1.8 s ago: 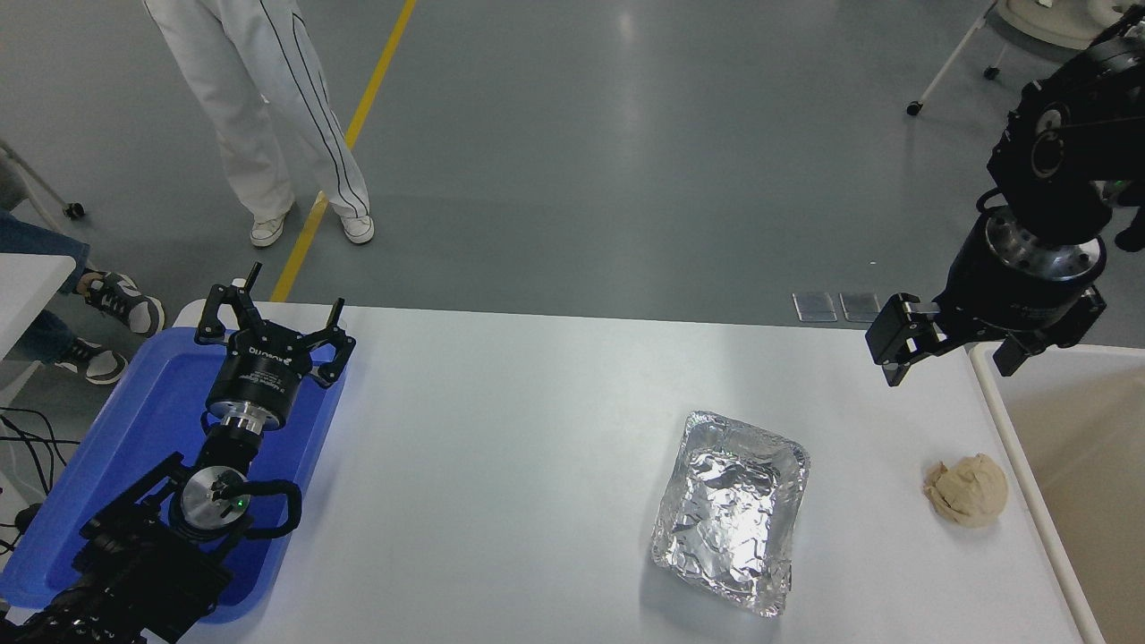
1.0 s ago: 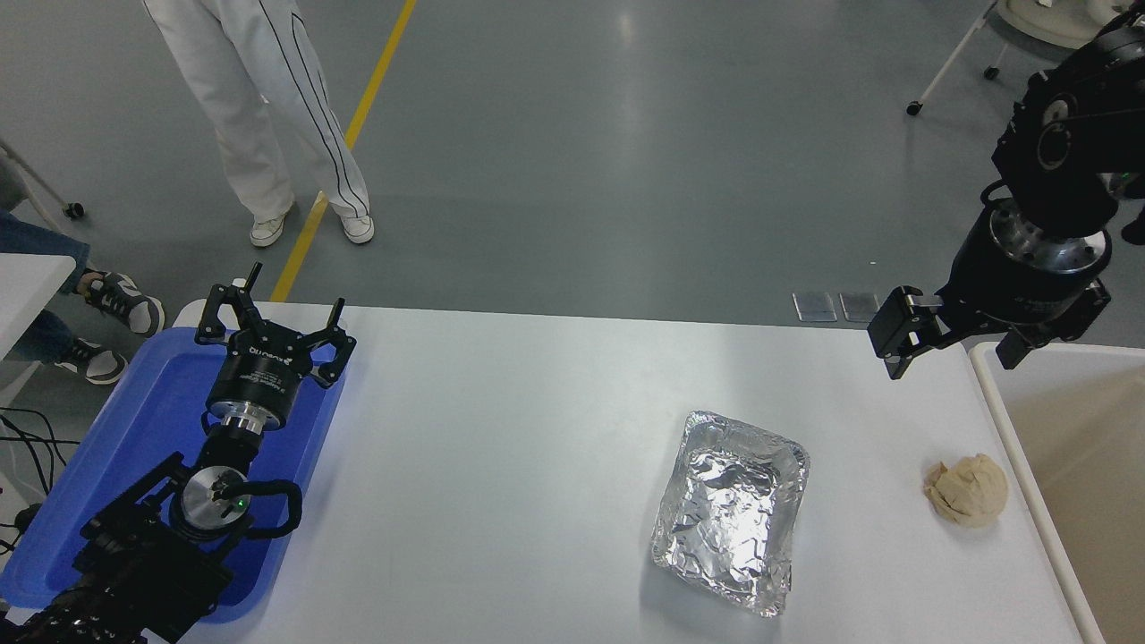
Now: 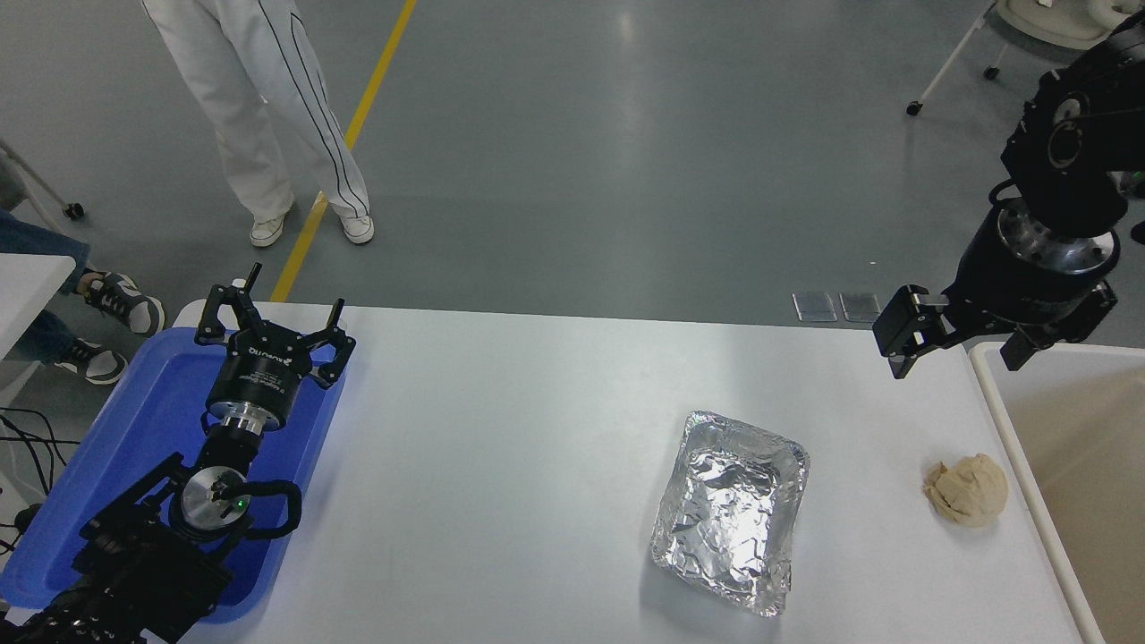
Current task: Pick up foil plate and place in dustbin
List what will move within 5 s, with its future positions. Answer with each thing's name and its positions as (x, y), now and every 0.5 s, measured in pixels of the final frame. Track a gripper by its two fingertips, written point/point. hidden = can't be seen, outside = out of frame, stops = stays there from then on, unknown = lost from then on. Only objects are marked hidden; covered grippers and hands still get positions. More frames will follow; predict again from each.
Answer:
foil plate: (730, 510) (730, 510) (730, 510) (730, 510) (730, 510) (730, 510) (730, 510) (730, 511) (733, 514) (734, 523) (747, 526)
robot's right gripper: (903, 365)/(1009, 360) (897, 355)/(1001, 350) (895, 379)/(995, 380) (864, 388)/(952, 402) (823, 433)/(903, 447) (789, 498)/(860, 509) (773, 517)/(832, 528) (765, 517)/(811, 531) (785, 534)/(788, 535) (783, 549)/(783, 549) (797, 540)/(797, 540)

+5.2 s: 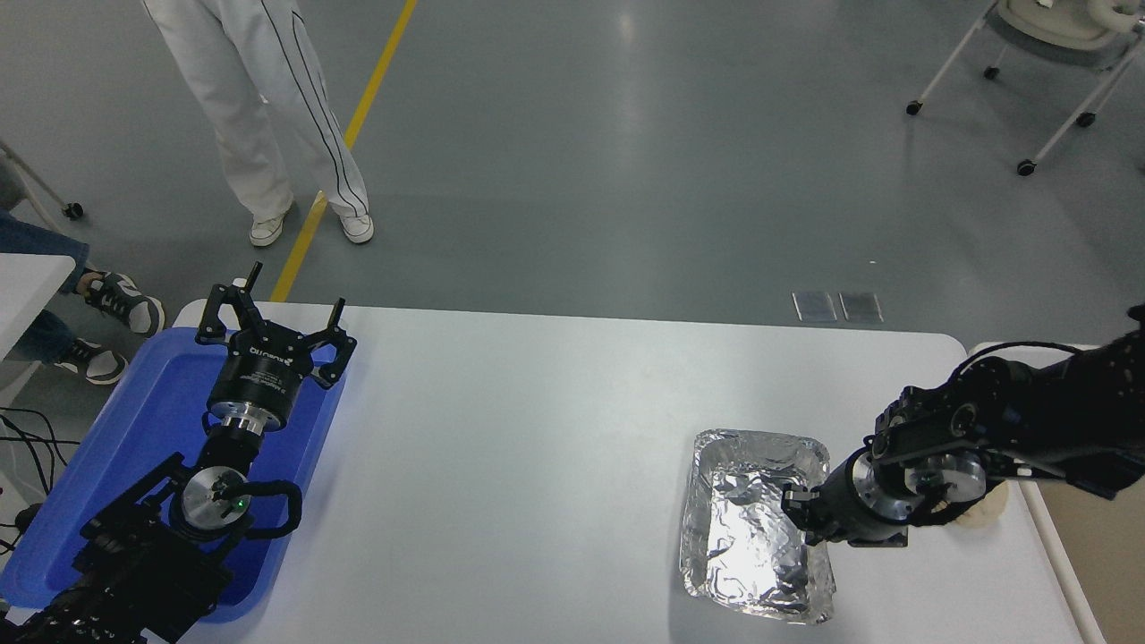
foil plate: (757, 524) (806, 492) (844, 392) (863, 329) (887, 294) (932, 282) (1040, 308) (1143, 347) hidden hidden (1143, 474)
robot's right gripper: (821, 538)/(821, 538) (865, 499)/(865, 499) (909, 390)/(909, 390) (932, 317)/(932, 317) (951, 276)/(951, 276) (1008, 275)/(1008, 275) outside outside outside outside outside

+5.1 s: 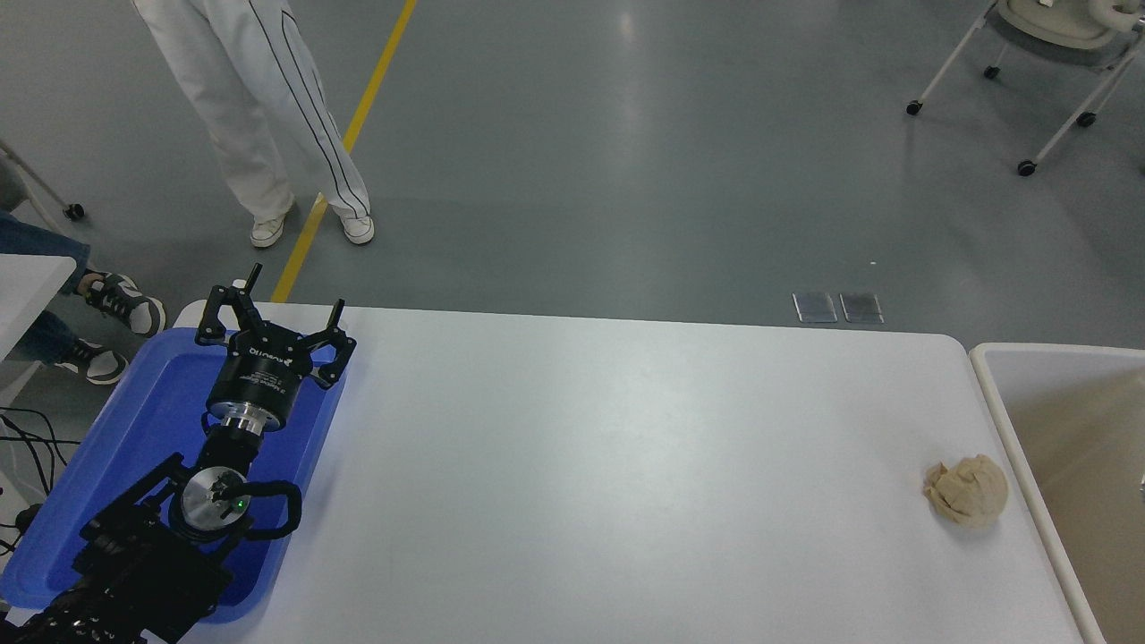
foil plate: (1143, 474) (1143, 498) (1143, 478) (1143, 462) (1143, 460) hidden hidden hidden hidden hidden hidden
robot's right gripper: outside outside outside outside outside outside outside outside (1141, 400)/outside (1058, 366)/outside (935, 347)/(1041, 337)

